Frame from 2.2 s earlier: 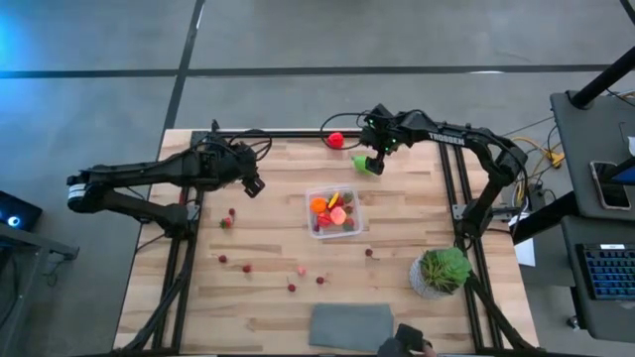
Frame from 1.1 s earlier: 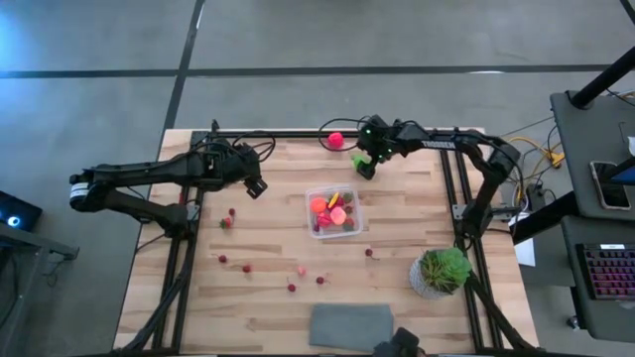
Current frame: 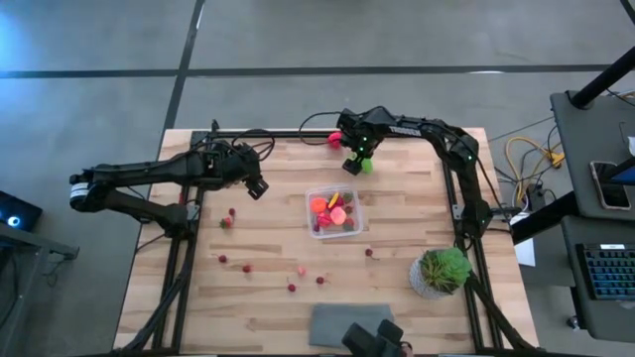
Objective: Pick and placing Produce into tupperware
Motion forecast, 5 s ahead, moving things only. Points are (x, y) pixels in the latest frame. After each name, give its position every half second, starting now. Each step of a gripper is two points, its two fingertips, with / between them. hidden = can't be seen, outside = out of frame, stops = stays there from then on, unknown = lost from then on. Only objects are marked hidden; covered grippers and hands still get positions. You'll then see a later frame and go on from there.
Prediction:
green pear: (362, 164) (362, 164) (364, 163) (348, 171) (336, 180) (338, 189) (342, 202) stops
robot's left gripper: (249, 159)/(260, 169) (249, 158)/(260, 169) (249, 158)/(260, 169) (249, 159)/(260, 169) (251, 158)/(262, 169) (251, 160)/(262, 171) (254, 166)/(264, 176) (229, 184)/(242, 190) (222, 203)/(236, 207) (223, 209)/(237, 212) (230, 212)/(239, 213)
robot's right gripper: (354, 171)/(364, 156) (356, 170)/(365, 158) (360, 171)/(367, 161) (354, 170)/(361, 160) (331, 194)/(337, 184) (335, 198)/(343, 186) (331, 192)/(343, 176) (337, 150)/(355, 138) (348, 146)/(366, 135) stops

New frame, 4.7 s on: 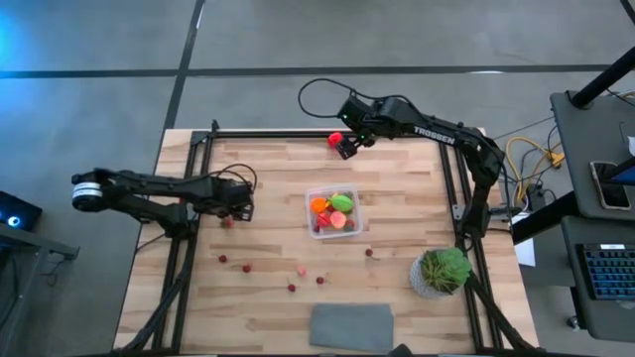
robot's left gripper: (226, 210)/(238, 213) (232, 212)/(238, 214) (255, 203)/(257, 204) (312, 188)/(313, 190) (318, 193)/(325, 200) (276, 185)/(287, 195) (260, 187)/(271, 197) (260, 189)/(271, 199) (259, 190)/(269, 201) (256, 193)/(264, 205) (255, 193)/(264, 205)
robot's right gripper: (349, 148)/(366, 137) (349, 148)/(366, 137) (349, 148)/(366, 137) (357, 140)/(375, 128) (366, 143)/(383, 131) (371, 186)/(384, 173) (383, 227)/(388, 207) (379, 256)/(386, 238) (371, 257)/(374, 237) stops

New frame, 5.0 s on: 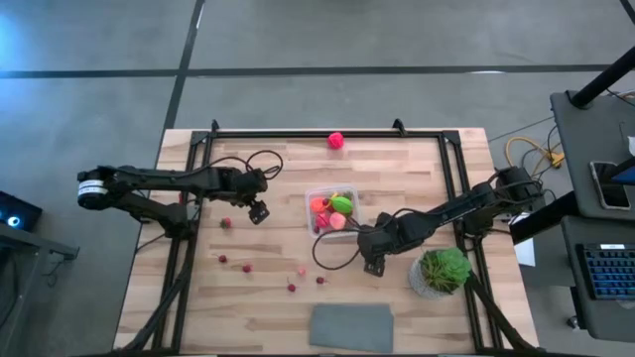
robot's left gripper: (255, 193)/(264, 205) (255, 193)/(264, 205) (255, 193)/(264, 205) (255, 193)/(264, 205) (255, 193)/(264, 205) (256, 193)/(264, 205) (257, 192)/(265, 205) (257, 188)/(264, 202) (229, 203)/(237, 215) (221, 214)/(232, 225) (213, 219)/(226, 228)
robot's right gripper: (367, 255)/(372, 240) (369, 256)/(373, 241) (367, 256)/(371, 242) (367, 254)/(370, 245) (371, 252)/(372, 247) (363, 244)/(365, 239) (341, 216)/(345, 210) (333, 207)/(343, 198) (334, 172)/(346, 166) stops

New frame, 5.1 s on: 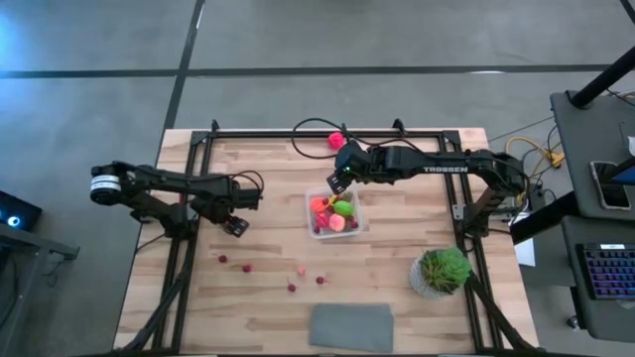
strawberry: (226, 223) (226, 223) hidden hidden (302, 196) (323, 206) (328, 212) stops
robot's left gripper: (215, 220)/(227, 229) (222, 221)/(231, 227) (229, 217)/(235, 221) (265, 199)/(269, 204) (302, 190)/(304, 195) (321, 204)/(323, 209) (319, 198)/(325, 210) (285, 181)/(297, 194) (262, 171)/(276, 182) (256, 175)/(270, 186) (256, 175)/(270, 186)
robot's right gripper: (338, 172)/(350, 164) (338, 172)/(350, 164) (338, 172)/(350, 163) (340, 169)/(351, 160) (364, 154)/(377, 147) (372, 152)/(385, 145) (372, 150)/(389, 140) (346, 149)/(360, 139) (332, 143)/(346, 134) (330, 147)/(343, 138) (326, 149)/(339, 140)

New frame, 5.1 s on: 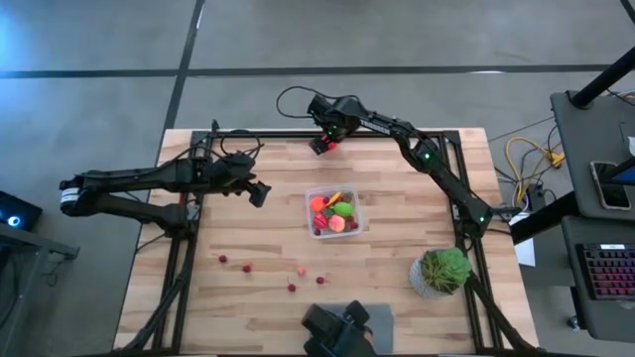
red apple: (329, 142) (329, 142) (330, 145) (329, 165) (336, 199) stops
robot's left gripper: (256, 175)/(270, 186) (256, 176)/(270, 186) (256, 176)/(270, 186) (256, 176)/(270, 186) (256, 177)/(270, 188) (256, 188)/(267, 201) (263, 191)/(271, 206) (279, 215)/(283, 231) (305, 245)/(301, 266) (276, 249)/(279, 264) (233, 245)/(242, 259)
robot's right gripper: (324, 149)/(338, 139) (324, 149)/(337, 140) (326, 151)/(338, 144) (329, 179)/(336, 167) (345, 212)/(350, 197) (337, 208)/(345, 192) (334, 210)/(349, 192) (355, 196)/(373, 176) (392, 213)/(412, 198) (396, 220)/(415, 203) (394, 212)/(414, 196)

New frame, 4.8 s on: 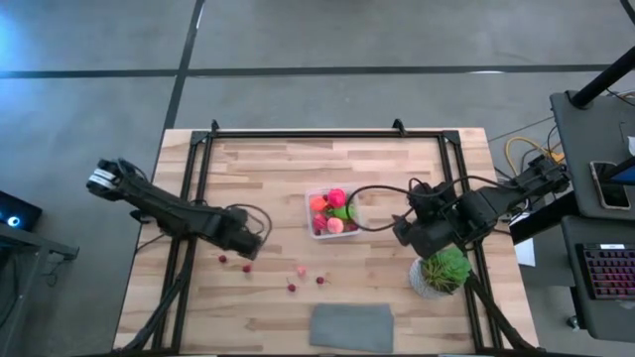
robot's left gripper: (231, 239)/(246, 247) (220, 247)/(224, 264) (216, 251)/(221, 268) (217, 251)/(221, 267) (225, 249)/(227, 265) (225, 252)/(227, 264) (222, 253)/(223, 265) (222, 256)/(223, 262) (233, 252)/(233, 256) (307, 207)/(309, 211) (330, 191)/(333, 196)
robot's right gripper: (394, 214)/(414, 197) (393, 209)/(414, 194) (392, 204)/(414, 190) stops

